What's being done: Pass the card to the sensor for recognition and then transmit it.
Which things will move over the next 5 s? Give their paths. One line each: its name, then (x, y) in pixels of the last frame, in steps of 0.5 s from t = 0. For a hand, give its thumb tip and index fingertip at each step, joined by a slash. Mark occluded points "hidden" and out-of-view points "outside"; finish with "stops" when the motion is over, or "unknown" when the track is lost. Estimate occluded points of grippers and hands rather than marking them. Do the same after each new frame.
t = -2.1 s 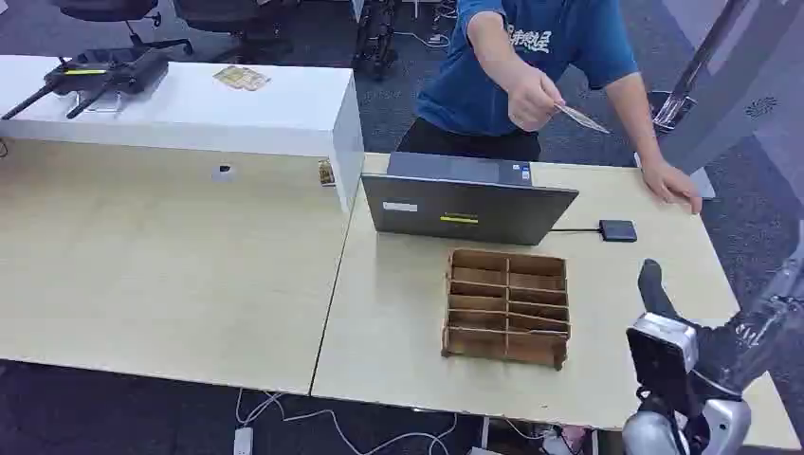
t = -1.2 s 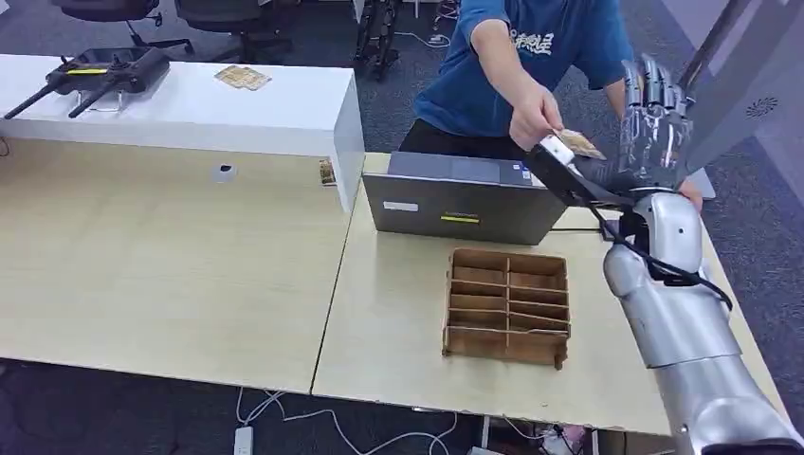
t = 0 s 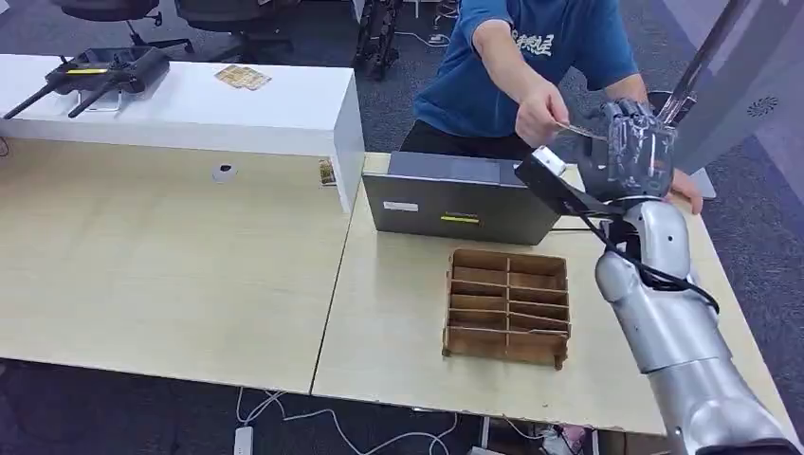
yellow printed card: (580, 131) (587, 131) (585, 132) (590, 129) (622, 139) (662, 153) (702, 167) (735, 212) (752, 243) (766, 267) (776, 289)
robot hand: (588, 138)/(609, 109) (587, 134)/(608, 116) (583, 137)/(607, 117) (593, 136)/(615, 115) (628, 145)/(650, 129) (668, 156)/(691, 148) (708, 167)/(732, 167) (740, 213)/(764, 216) (759, 244)/(781, 248) (772, 268)/(793, 273) (784, 292)/(799, 297)
human hand on the left: (567, 123)/(557, 128) (567, 126)/(560, 134) (436, 85)/(431, 96) (398, 139)/(383, 142) (392, 150)/(377, 153) (395, 150)/(382, 155) stops

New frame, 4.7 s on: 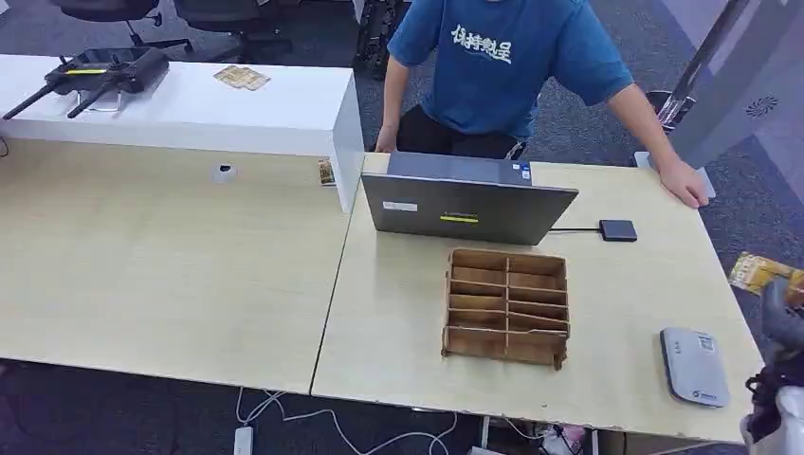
yellow printed card: (771, 278) (779, 297) (786, 317) (779, 333) (769, 349) (754, 360) (749, 367) (746, 372) (740, 373) (729, 372) (723, 369)
robot hand: (779, 280)/(798, 285) (787, 300)/(800, 305) (795, 320)/(802, 325) (788, 336)/(800, 342) (777, 352)/(796, 359) (761, 363)/(786, 370) (754, 370)/(779, 377) (751, 373)/(776, 379) (746, 372)/(770, 379) (734, 370)/(757, 375) (726, 367)/(749, 370)

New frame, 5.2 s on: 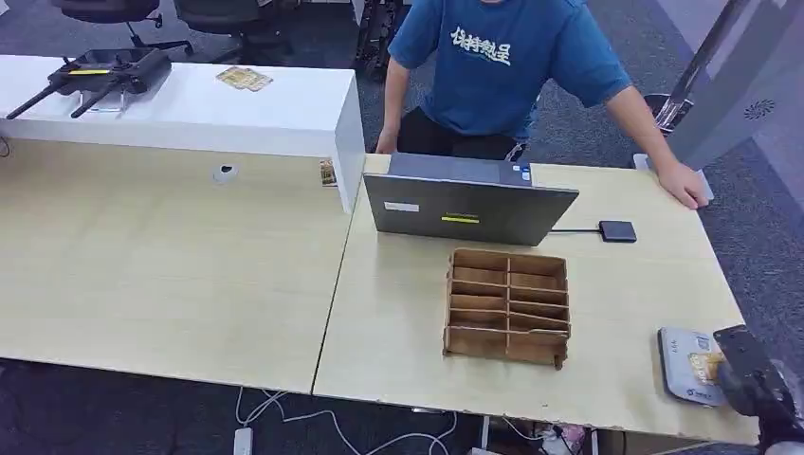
yellow printed card: (722, 368) (724, 365) (707, 331) (710, 305) (683, 265) (659, 209) (639, 160) (623, 138) (603, 141) (580, 145) (337, 80)
robot hand: (725, 366)/(747, 367) (726, 362)/(749, 362) (710, 329)/(734, 323) (707, 305)/(731, 295) (677, 266)/(698, 253) (653, 210)/(674, 196) (634, 164)/(656, 148) (618, 141)/(642, 123) (595, 146)/(613, 127) (583, 161)/(598, 122) (573, 178)/(608, 98)
human hand on the right: (686, 202)/(696, 209) (686, 202)/(696, 209) (687, 201)/(697, 207) (673, 211)/(696, 219) (620, 183)/(620, 200) (592, 159)/(586, 183) (596, 138)/(589, 172) (603, 128)/(593, 168) (577, 137)/(595, 146) (559, 134)/(577, 157) (356, 75)/(350, 90)

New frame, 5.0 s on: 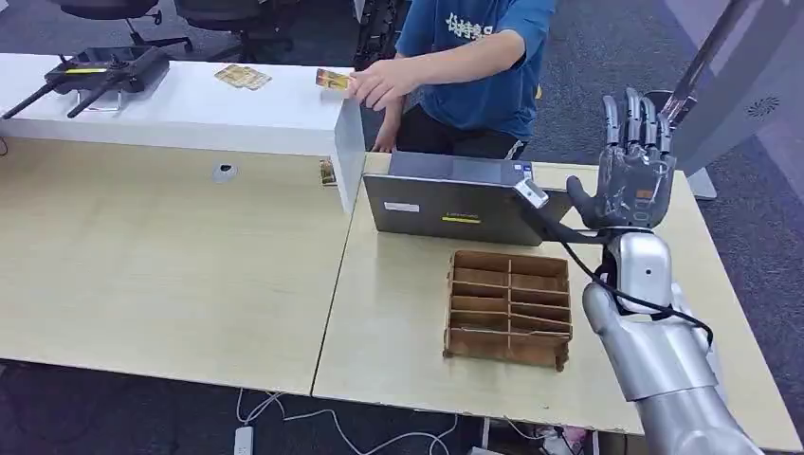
robot hand: (573, 178)/(608, 98) (585, 192)/(631, 113) (611, 226)/(683, 158) (617, 277)/(687, 215) (617, 285)/(686, 225) (603, 338)/(657, 282) (602, 366)/(655, 305) (574, 386)/(618, 321) (557, 387)/(595, 321) (547, 370)/(578, 301) (550, 344)/(578, 275)
human hand on the right: (356, 75)/(350, 90) (476, 113)/(481, 129) (660, 207)/(678, 209) (688, 205)/(699, 211) stops

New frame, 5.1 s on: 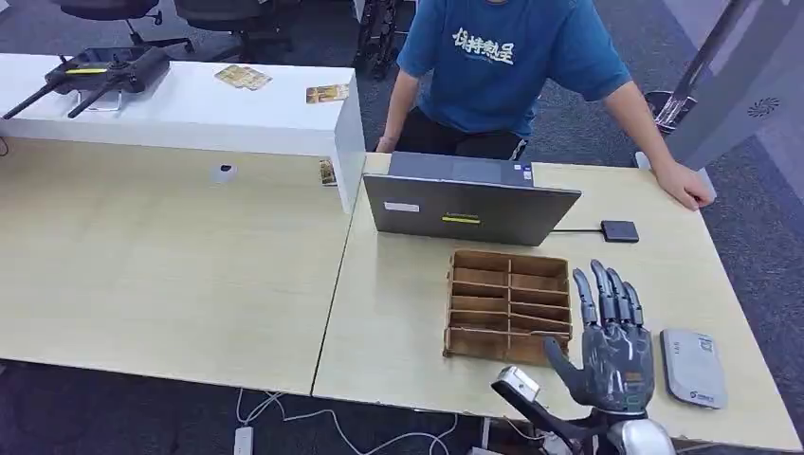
robot hand: (550, 339)/(578, 270) (551, 338)/(575, 268) (549, 342)/(569, 271) (545, 348)/(562, 275) (541, 353)/(556, 280) (540, 354)/(553, 282) (544, 353)/(556, 283) (549, 358)/(561, 287) (547, 365)/(561, 294) (541, 373)/(558, 303) (535, 377)/(554, 307)

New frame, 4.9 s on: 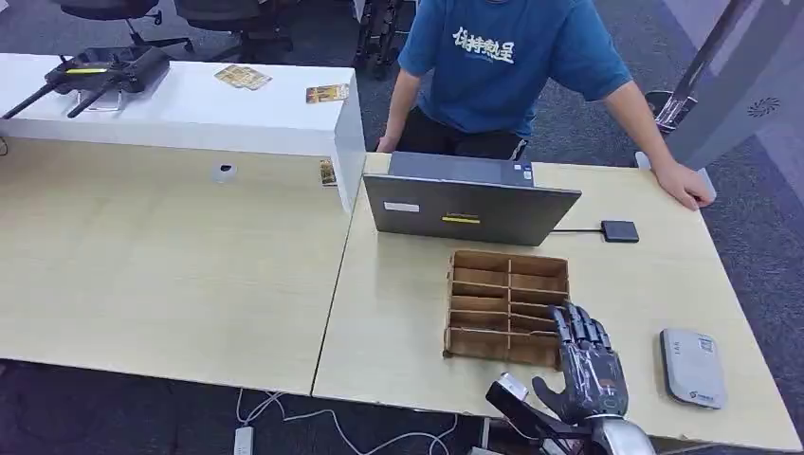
wooden compartment organizer: (506, 308) (506, 308) (506, 308) (506, 308) (506, 308) (507, 309) (508, 311) (510, 313) (511, 320) stops
yellow printed card: (548, 333) (548, 333) (548, 333) (548, 333) (548, 333) (548, 335) (550, 340) stops
robot hand: (536, 380)/(555, 309) (531, 367)/(551, 298) (531, 365)/(551, 295) (535, 365)/(556, 296) (538, 366)/(558, 298) (541, 365)/(558, 305) (546, 360)/(557, 318) (551, 355)/(556, 331) (552, 352)/(557, 338) stops

